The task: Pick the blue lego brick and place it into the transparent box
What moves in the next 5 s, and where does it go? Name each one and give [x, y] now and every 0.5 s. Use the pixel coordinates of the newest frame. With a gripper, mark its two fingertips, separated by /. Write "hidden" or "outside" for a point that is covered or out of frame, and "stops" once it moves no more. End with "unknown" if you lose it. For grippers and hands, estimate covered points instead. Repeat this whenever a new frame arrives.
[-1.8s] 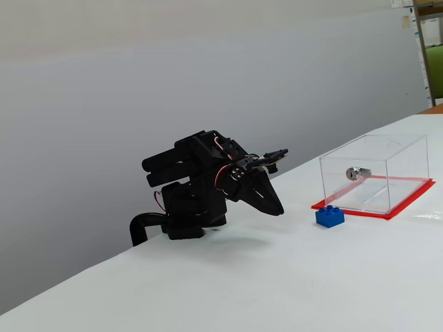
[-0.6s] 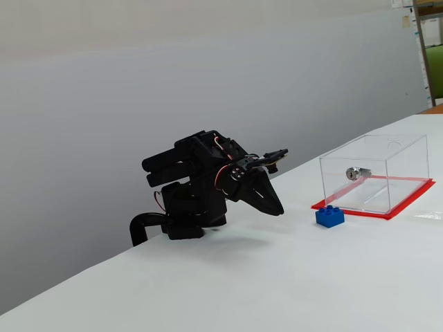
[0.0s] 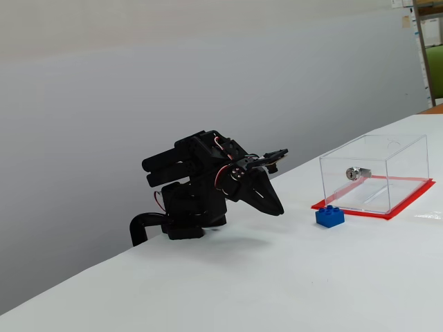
gripper: [277, 223]/[277, 223] [277, 223]/[277, 223] [277, 223]/[277, 223] [277, 223]/[277, 223] [277, 223]/[277, 223] [277, 223]/[277, 223] [281, 221]/[281, 221] [290, 211]/[290, 211] [281, 210]/[281, 210] [280, 196]/[280, 196] [292, 179]/[292, 179]

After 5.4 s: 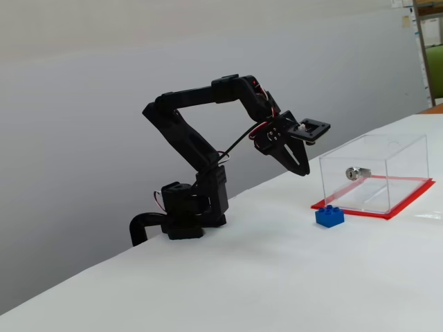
blue lego brick: [330, 216] [330, 216] [330, 216] [330, 216] [330, 216] [330, 216] [330, 216] [329, 217] [357, 219] [377, 220] [377, 220]
gripper: [307, 173]/[307, 173] [322, 170]/[309, 181] [325, 185]/[311, 195] [331, 195]/[317, 205] [336, 198]/[323, 208] [339, 204]/[325, 213] [337, 209]/[324, 218] [338, 212]/[324, 220] [340, 210]/[333, 215] [343, 205]/[337, 208] [346, 196]/[340, 199]

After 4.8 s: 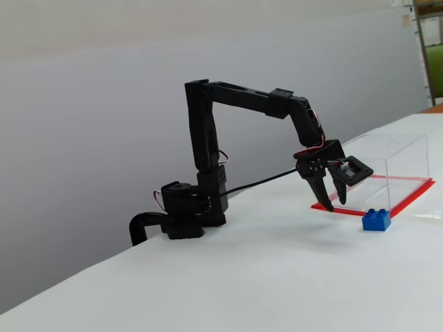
gripper: [343, 203]/[338, 207] [347, 189]/[341, 194] [341, 190]/[333, 199] [356, 191]/[349, 200] [371, 198]/[365, 207] [375, 206]/[371, 215] [380, 212]/[376, 221] [381, 213]/[376, 222] [381, 212]/[376, 221] [381, 212]/[376, 222] [379, 219]/[373, 229]

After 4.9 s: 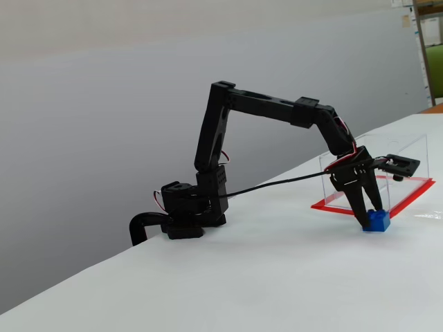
blue lego brick: [376, 221] [377, 221] [378, 219] [383, 195] [377, 148] [370, 103] [365, 102] [371, 130] [397, 179] [394, 180] [392, 182]
gripper: [381, 214]/[374, 225] [379, 220]/[373, 230] [379, 220]/[375, 227] [386, 197]/[381, 204] [382, 153]/[378, 160] [374, 105]/[373, 110] [363, 102]/[365, 106] [363, 121]/[366, 125] [363, 124]/[368, 130] [363, 124]/[368, 130] [364, 113]/[365, 113]

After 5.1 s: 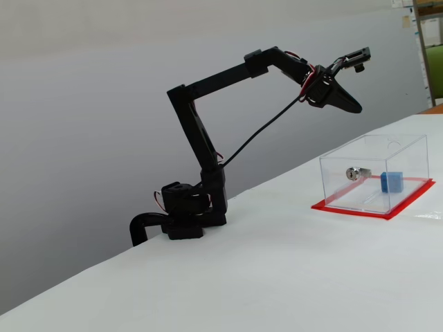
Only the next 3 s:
gripper: [361, 110]/[361, 110] [329, 101]/[329, 101] [297, 127]/[296, 127] [286, 170]/[286, 170] [288, 206]/[288, 206] [285, 216]/[284, 216] [279, 223]/[279, 223]

